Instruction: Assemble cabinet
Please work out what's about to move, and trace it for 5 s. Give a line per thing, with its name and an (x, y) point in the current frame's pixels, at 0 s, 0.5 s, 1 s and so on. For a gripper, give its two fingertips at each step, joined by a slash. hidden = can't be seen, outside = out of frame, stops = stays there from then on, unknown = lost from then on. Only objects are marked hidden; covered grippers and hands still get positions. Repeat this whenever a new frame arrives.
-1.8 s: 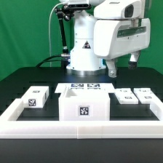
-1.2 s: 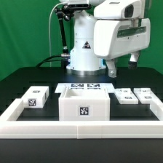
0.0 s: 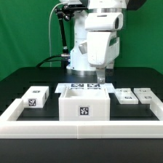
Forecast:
white cabinet body: (84, 104) (84, 104) (84, 104) (84, 104) (84, 104) (83, 105) (84, 106) (88, 106) (98, 107) (111, 108) (123, 109)
gripper: (102, 83)/(108, 76) (97, 87)/(98, 80) (98, 89)/(97, 82) (94, 94)/(94, 86) (95, 96)/(95, 89) (94, 93)/(95, 92) (94, 93)/(94, 92) (93, 92)/(94, 92) (108, 95)/(108, 94) (119, 96)/(119, 96) (124, 97)/(124, 97)

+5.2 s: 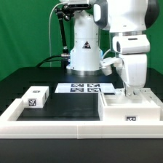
white cabinet body: (128, 110) (135, 110) (139, 110) stops
gripper: (129, 97)/(128, 97) (139, 97)/(138, 97) (140, 99)/(136, 95) (141, 102)/(135, 93) (143, 94)/(136, 86) (145, 80)/(140, 75) (145, 81)/(140, 75) (151, 84)/(145, 78) (149, 94)/(143, 86) (148, 98)/(143, 89) (146, 95)/(144, 92)

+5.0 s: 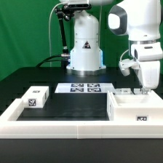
white cabinet door: (146, 96) (147, 96) (146, 91) (139, 85) (136, 85) (137, 87) (139, 89) (136, 87) (135, 87) stops
gripper: (146, 95)/(144, 92) (145, 94)/(145, 93) (144, 90)/(144, 89) (139, 79)/(138, 78) (132, 80)/(131, 80) (134, 83)/(134, 83) (136, 85)/(136, 85) (134, 84)/(133, 83) (133, 83)/(133, 82) stops

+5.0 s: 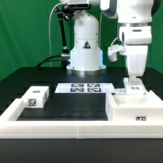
white cabinet door: (135, 87) (136, 85) (135, 85) (136, 86) (137, 87) (138, 88) (140, 92) (142, 94) (144, 97) (145, 99) (146, 100)
gripper: (133, 82)/(132, 81) (133, 82)/(133, 81) (133, 81)/(132, 80) (133, 83)/(133, 82) (135, 84)/(134, 83) (134, 84)/(134, 83) (137, 88)/(137, 87) (138, 89)/(137, 88) (140, 92)/(140, 91) (143, 97)/(142, 96) (142, 97)/(142, 96)

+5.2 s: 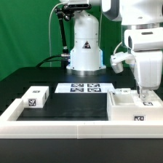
gripper: (143, 98)/(141, 95) (145, 102)/(139, 92) (145, 103)/(139, 91) (136, 86)/(131, 77) (135, 87)/(131, 78) (128, 81)/(125, 75) (126, 81)/(125, 75) (128, 91)/(127, 84) (127, 96)/(126, 88) (126, 94)/(126, 91) (126, 93)/(126, 93)

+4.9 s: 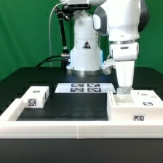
white cabinet door: (125, 96) (125, 90) (121, 83) (118, 85) (120, 87) (120, 88) (120, 89) (120, 90) (120, 93) (123, 96) (124, 98)
gripper: (126, 93)/(126, 93) (126, 88)/(126, 87) (121, 80)/(121, 79) (118, 82)/(118, 82) (122, 85)/(122, 84) (121, 85)/(121, 85) (120, 86)/(119, 86) (119, 86)/(119, 86) (120, 89)/(119, 89) (122, 93)/(122, 92) (125, 97)/(125, 96)

